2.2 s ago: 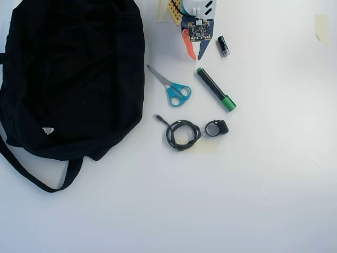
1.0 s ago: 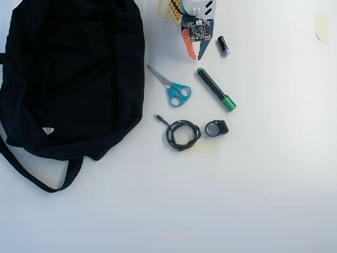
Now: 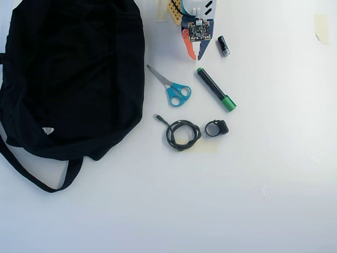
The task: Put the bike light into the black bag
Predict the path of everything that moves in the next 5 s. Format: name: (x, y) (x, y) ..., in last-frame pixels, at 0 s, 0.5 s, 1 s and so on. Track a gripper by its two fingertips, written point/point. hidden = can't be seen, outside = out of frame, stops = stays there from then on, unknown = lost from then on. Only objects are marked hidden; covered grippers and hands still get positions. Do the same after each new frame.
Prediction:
orange and blue gripper: (195, 60)/(199, 60) (195, 60)/(199, 60) (200, 69)/(204, 69) (204, 77)/(209, 78) (208, 86)/(214, 87) (179, 128)/(186, 129) (173, 137)/(179, 139) (179, 130)/(184, 131) (202, 109)/(207, 109) (210, 93)/(214, 91) (213, 100)/(217, 97)

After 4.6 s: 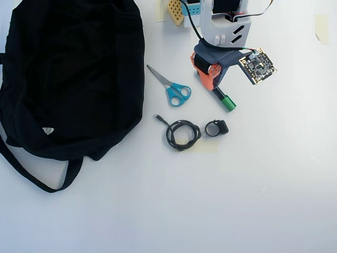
orange and blue gripper: (211, 90)/(214, 88) (214, 102)/(217, 100) (217, 115)/(220, 112) (221, 127)/(223, 123) (222, 128)/(224, 123) (222, 128)/(223, 123) (217, 130)/(218, 123) (219, 144)/(221, 122) (219, 153)/(220, 121) (217, 152)/(219, 120) (215, 151)/(218, 119)

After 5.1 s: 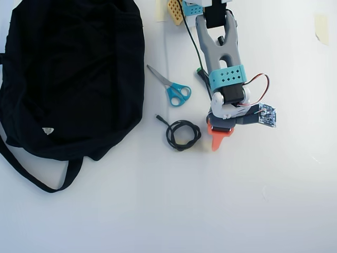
black bike light with strap: (218, 123) hidden hidden (234, 116) (209, 118) (178, 120) (147, 123) (120, 98) (92, 74) (71, 54) (71, 54)
orange and blue gripper: (214, 151)/(218, 119) (217, 129)/(218, 119) (222, 119)/(224, 114) (227, 120)/(230, 115) (203, 120)/(207, 117) (171, 120)/(175, 119) (140, 119)/(144, 121) (113, 84)/(116, 88) (87, 49)/(89, 55) (88, 26)/(89, 33) (199, 51)/(205, 53)

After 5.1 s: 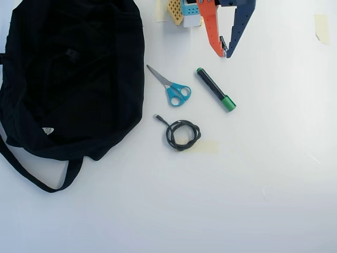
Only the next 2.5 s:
orange and blue gripper: (221, 56)/(228, 57) (213, 58)/(218, 59) (204, 59)/(209, 60) (199, 60)/(203, 61) stops

